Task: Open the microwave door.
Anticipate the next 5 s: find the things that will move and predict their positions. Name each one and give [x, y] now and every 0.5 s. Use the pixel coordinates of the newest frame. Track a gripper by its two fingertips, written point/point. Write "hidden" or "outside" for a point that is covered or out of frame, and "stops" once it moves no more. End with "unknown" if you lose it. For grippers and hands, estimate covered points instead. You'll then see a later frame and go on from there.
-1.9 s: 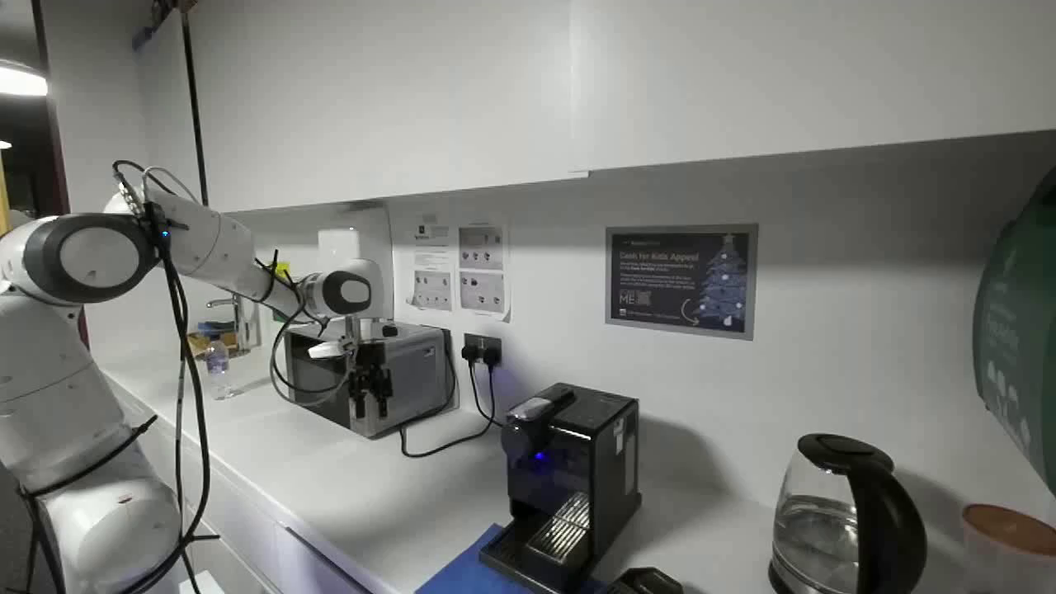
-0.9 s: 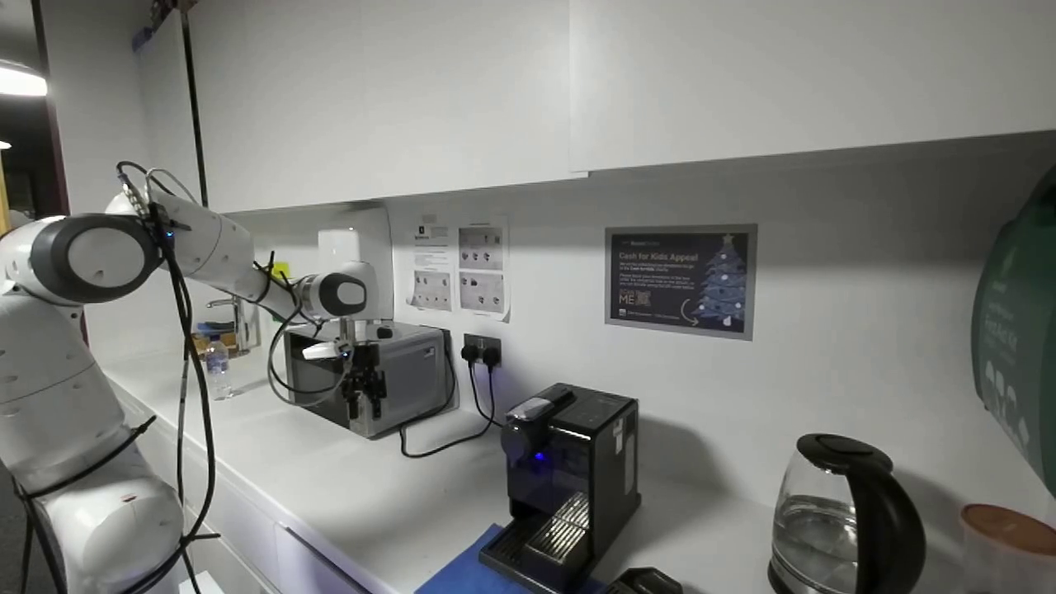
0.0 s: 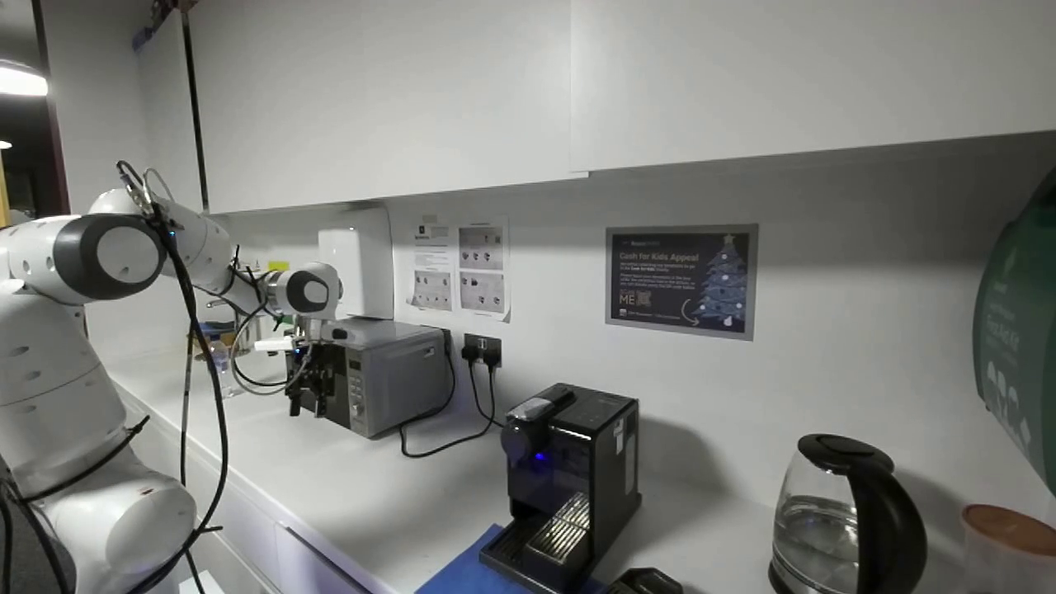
gripper: [321, 418]/[297, 417] [307, 419]/[285, 415] [307, 419]/[285, 414] [307, 419]/[285, 414] [307, 419]/[285, 414] [311, 419]/[289, 416] [304, 422]/[284, 422] [297, 430]/[284, 431] [310, 428]/[297, 430] stops

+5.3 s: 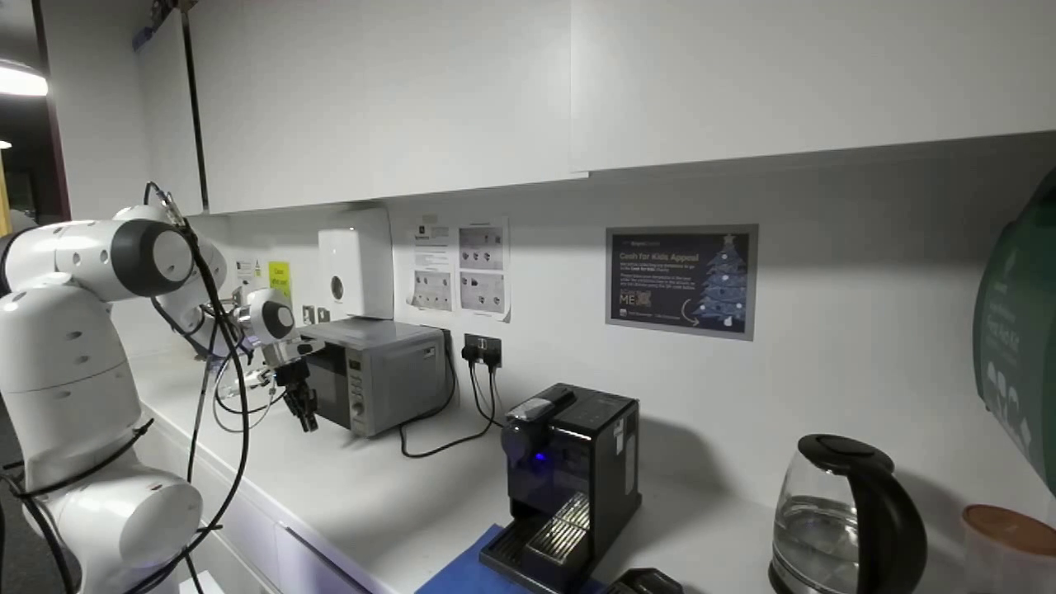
gripper: [316, 430]/[310, 430] [313, 432]/[313, 432] [313, 432]/[313, 432] [321, 430]/[321, 430] [323, 433]/[323, 433] [328, 431]/[328, 431] [330, 428]/[329, 428] [333, 427]/[333, 427] stops

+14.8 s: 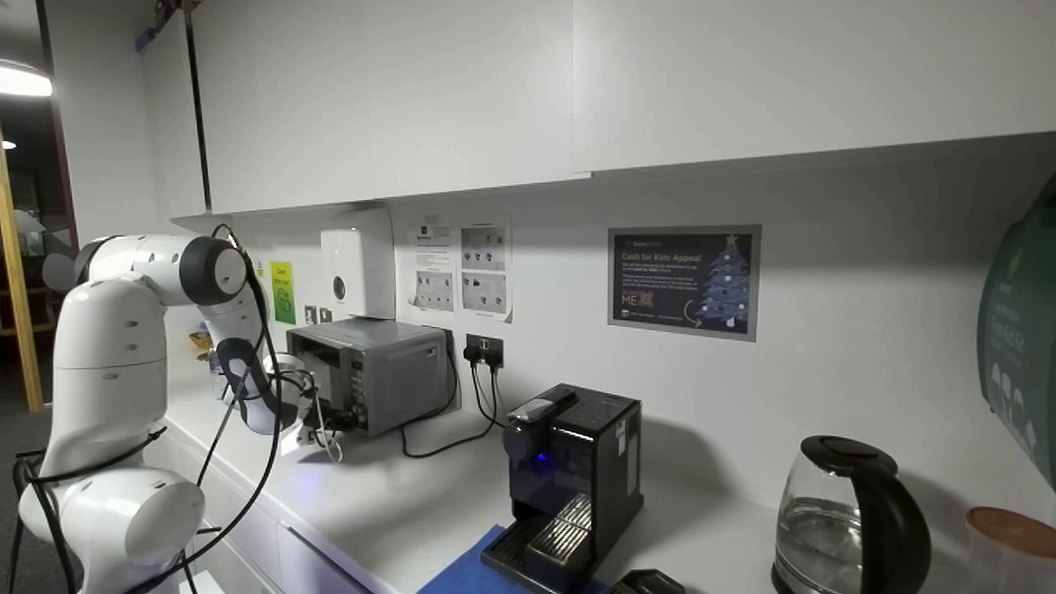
gripper: [366, 429]/[366, 429] [366, 428]/[366, 429] [365, 428]/[365, 429] [364, 428]/[364, 429] [359, 427]/[359, 427] [348, 414]/[347, 414] [332, 408]/[332, 408] [313, 405]/[313, 405] [301, 397]/[301, 397] [298, 386]/[297, 386] [295, 377]/[295, 377]

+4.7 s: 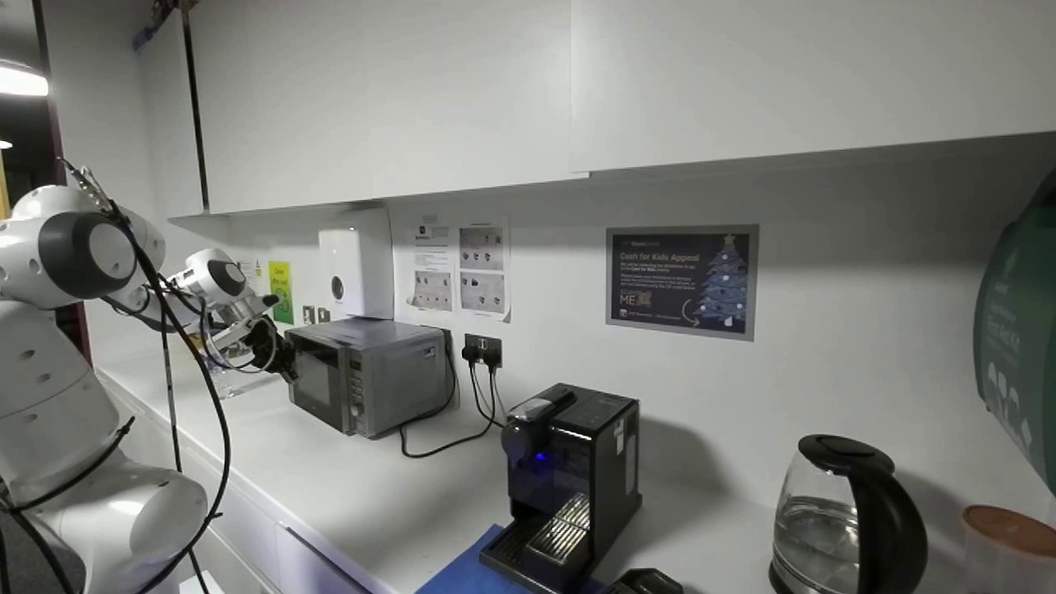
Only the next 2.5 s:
gripper: [296, 381]/[296, 381] [295, 374]/[294, 374] [293, 371]/[292, 371] [293, 359]/[278, 367] [295, 346]/[270, 360] [295, 346]/[270, 360]

